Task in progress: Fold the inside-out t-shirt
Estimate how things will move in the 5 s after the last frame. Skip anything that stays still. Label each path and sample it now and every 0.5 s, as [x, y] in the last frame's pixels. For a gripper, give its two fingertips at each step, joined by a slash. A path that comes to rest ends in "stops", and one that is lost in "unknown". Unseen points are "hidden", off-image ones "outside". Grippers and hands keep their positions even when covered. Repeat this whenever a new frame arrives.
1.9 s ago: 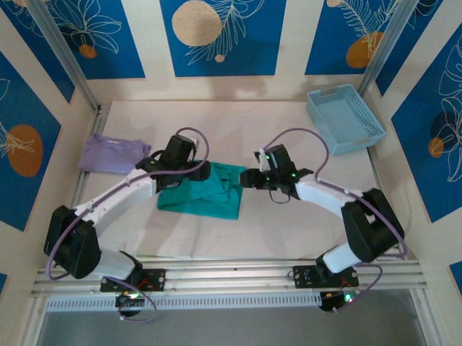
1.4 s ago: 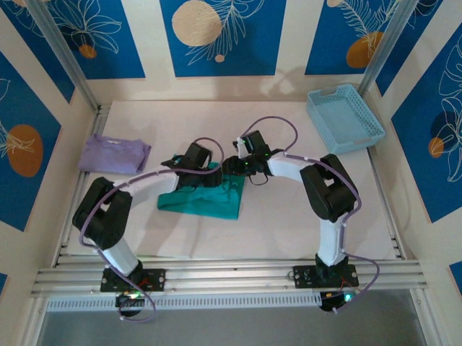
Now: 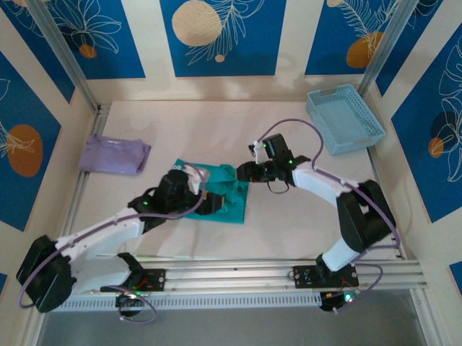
teal t-shirt: [207, 192] [207, 192] [207, 192] [207, 192] [207, 192] [209, 192] [220, 193] [223, 194] [223, 194] [219, 201] [216, 205]
robot's left gripper: [210, 195]/[223, 199] [184, 190]/[198, 189] [185, 195]/[199, 195] [209, 198]/[220, 200] [219, 201]/[227, 203] [230, 204]/[230, 204] [248, 219]/[249, 221] [247, 201]/[255, 213] [189, 191]/[202, 191] [213, 232]/[224, 237] [210, 194]/[221, 197]
robot's right gripper: [237, 175]/[245, 175] [217, 190]/[223, 188] [241, 218]/[244, 217] [232, 178]/[243, 177] [223, 174]/[227, 173] [232, 165]/[232, 165] [245, 168]/[248, 169] [251, 163]/[259, 165] [240, 211]/[250, 211] [233, 180]/[241, 181] [238, 170]/[247, 172]

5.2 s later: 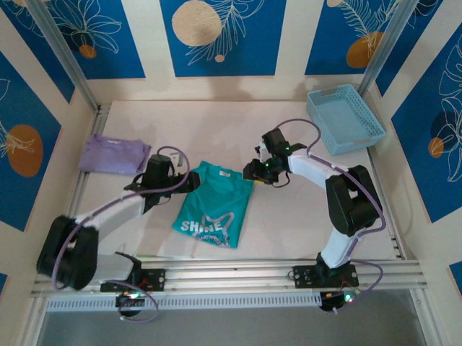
robot's left gripper: [186, 180]/[199, 179] [196, 176]/[201, 176] [192, 166]/[195, 166] [185, 166]/[197, 166] [201, 166]/[210, 169] [204, 164]/[205, 164] [204, 162]/[204, 162] [200, 158]/[200, 158] [201, 155]/[201, 155] [202, 153]/[207, 154] [186, 149]/[203, 151]
robot's right gripper: [245, 177]/[254, 179] [247, 182]/[250, 183] [253, 175]/[255, 175] [245, 174]/[252, 174] [239, 180]/[246, 179] [242, 177]/[243, 177] [245, 169]/[245, 169] [248, 168]/[248, 168] [252, 166]/[252, 166] [251, 164]/[254, 164] [248, 169]/[261, 171]

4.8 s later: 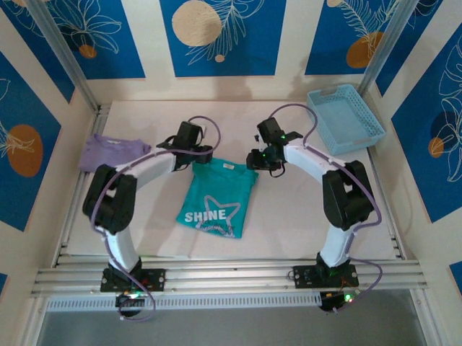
teal t-shirt: [217, 197] [217, 197] [217, 197] [216, 196] [222, 168] [226, 148] [226, 159] [226, 178] [227, 178] [227, 178] [231, 180]
robot's left gripper: [193, 150]/[207, 152] [189, 166]/[205, 167] [196, 168]/[210, 169] [202, 169]/[205, 169] [201, 157]/[201, 157] [199, 108]/[199, 108] [199, 172]/[199, 172] [201, 167]/[202, 167] [188, 169]/[203, 167] [198, 179]/[211, 177] [215, 179]/[217, 179]
robot's right gripper: [251, 166]/[261, 166] [245, 173]/[259, 177] [238, 173]/[251, 177] [239, 174]/[242, 175] [241, 155]/[242, 155] [249, 108]/[250, 108] [245, 166]/[245, 166] [248, 170]/[250, 170] [252, 168]/[265, 170] [246, 177]/[258, 179] [246, 178]/[255, 180]

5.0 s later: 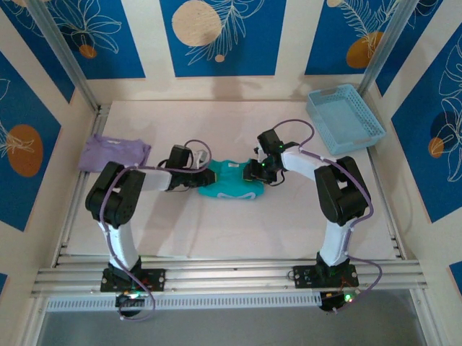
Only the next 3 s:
teal t-shirt: [231, 180] [212, 166] [172, 148] [133, 145] [118, 149] [114, 150] [112, 150]
robot's left gripper: [215, 179]/[217, 179] [202, 164]/[202, 164] [163, 133]/[164, 133] [111, 132]/[112, 132] [83, 137]/[102, 141] [70, 147]/[100, 135] [103, 188]/[125, 174]
robot's right gripper: [246, 178]/[255, 180] [256, 169]/[270, 171] [254, 171]/[267, 171] [252, 171]/[264, 172] [255, 172]/[269, 173] [273, 161]/[299, 160] [297, 167]/[324, 169]

